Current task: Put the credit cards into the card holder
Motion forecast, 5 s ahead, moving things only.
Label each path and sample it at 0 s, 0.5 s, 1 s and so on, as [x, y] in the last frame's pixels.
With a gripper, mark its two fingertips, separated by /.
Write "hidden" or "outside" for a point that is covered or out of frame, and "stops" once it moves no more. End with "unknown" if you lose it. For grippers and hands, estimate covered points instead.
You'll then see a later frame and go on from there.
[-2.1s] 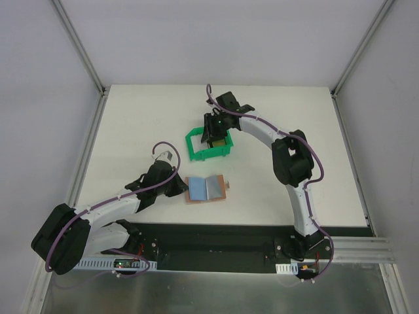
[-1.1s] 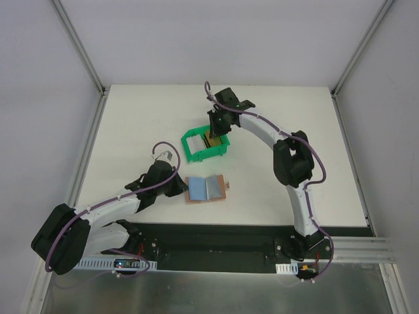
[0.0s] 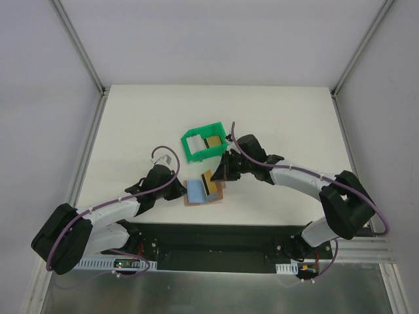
gold credit card with black stripe: [209, 183] [209, 186] [209, 188] [209, 190] [207, 191] [204, 192] [200, 192] stops
robot's right gripper: [212, 179]/[212, 179] [211, 183]/[211, 183] [212, 185]/[212, 185] [211, 188]/[211, 188] [208, 189]/[208, 189] [203, 189]/[206, 190] [201, 190]/[205, 191] [200, 191]/[202, 192] [200, 159]/[210, 159] [218, 140]/[236, 140] [225, 142]/[242, 141]

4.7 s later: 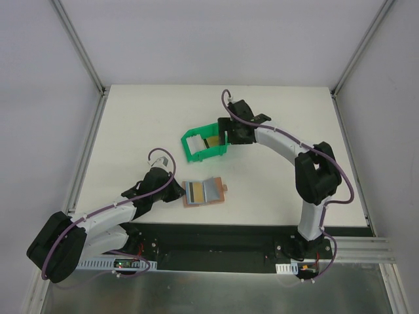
green plastic bin: [206, 143] [213, 144] [220, 145] [226, 146] [227, 146] [228, 147] [230, 152] [229, 148] stops
gold credit card with black stripe: [213, 142] [220, 144] [228, 145] [233, 146] [234, 146] [235, 147] [235, 151] [236, 147] stops
robot's right gripper: [222, 143]/[239, 142] [227, 142]/[244, 141] [236, 146]/[252, 145] [245, 146]/[254, 143] [245, 143]/[252, 140] [245, 141]/[247, 139] [246, 143]/[247, 142] [247, 142]/[248, 141] [245, 144]/[252, 142] [242, 132]/[255, 130] [221, 145]/[234, 142]

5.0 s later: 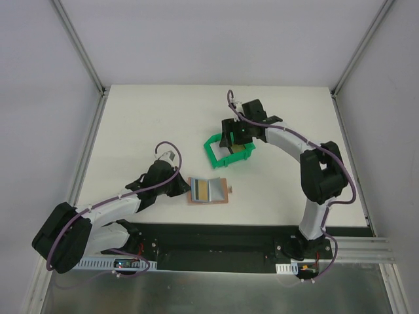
green plastic bin: [229, 148] [229, 148] [228, 148] [226, 149] [224, 150] [223, 150] [223, 150] stops
gold credit card with black stripe: [236, 147] [236, 147] [235, 148] [233, 148] [229, 147] [228, 147] [228, 145] [225, 146] stops
robot's right gripper: [221, 145]/[234, 142] [218, 147]/[231, 145] [215, 150]/[226, 149] [217, 149]/[224, 149] [220, 148]/[222, 148] [222, 146]/[223, 146] [225, 144]/[225, 144] [222, 144]/[222, 144] stops

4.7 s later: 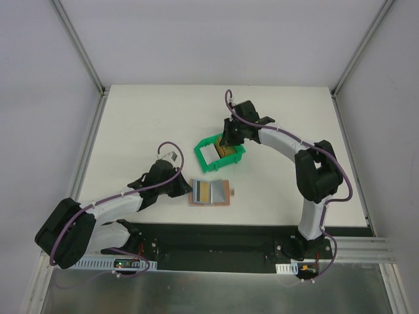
gold credit card with black stripe: [204, 192] [204, 192] [204, 192] [204, 191] [206, 191] [212, 191] [217, 192] [218, 195] stops
gold credit card with black stripe: [224, 145] [224, 142] [223, 138] [213, 175] [215, 187] [220, 188] [225, 183] [226, 176] [220, 181] [219, 186] [217, 191]
robot's left gripper: [192, 189]/[192, 188] [192, 189]/[192, 188] [192, 188]/[192, 188] [194, 185]/[195, 185] [196, 187]/[196, 187] [204, 186]/[204, 186] [194, 190]/[194, 190] [192, 191]/[193, 191] stops
robot's right gripper: [221, 145]/[221, 145] [221, 142]/[221, 142] [223, 136]/[223, 136] [215, 181]/[215, 181] [215, 186]/[215, 186] [215, 187]/[215, 187] [226, 182]/[226, 182] [229, 172]/[229, 172] [216, 191]/[216, 191] stops

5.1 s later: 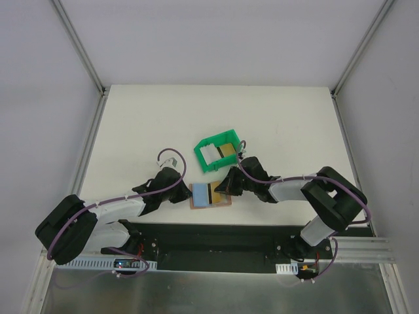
gold credit card with black stripe: [217, 192] [217, 192] [216, 192] [215, 193] [213, 193] [210, 193] stops
robot's right gripper: [215, 190]/[215, 190] [217, 190]/[217, 190] [215, 190]/[215, 190] [210, 191]/[211, 191] [213, 188]/[220, 190] [206, 191]/[210, 192] [205, 190]/[210, 191] [200, 192]/[212, 189] stops

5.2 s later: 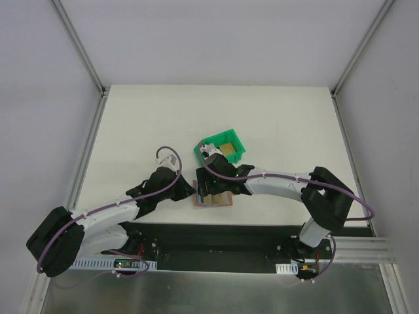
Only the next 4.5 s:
gold credit card with black stripe: [208, 192] [207, 193] [207, 193] [207, 193] [207, 193] [208, 193] [211, 193] [216, 194] stops
robot's right gripper: [199, 192]/[212, 188] [197, 192]/[210, 188] [199, 192]/[210, 189] [199, 190]/[211, 186] [199, 192]/[211, 188] [199, 192]/[211, 188] [203, 190]/[214, 185] [210, 187]/[217, 184] [219, 187]/[223, 186] [224, 182]/[233, 180]

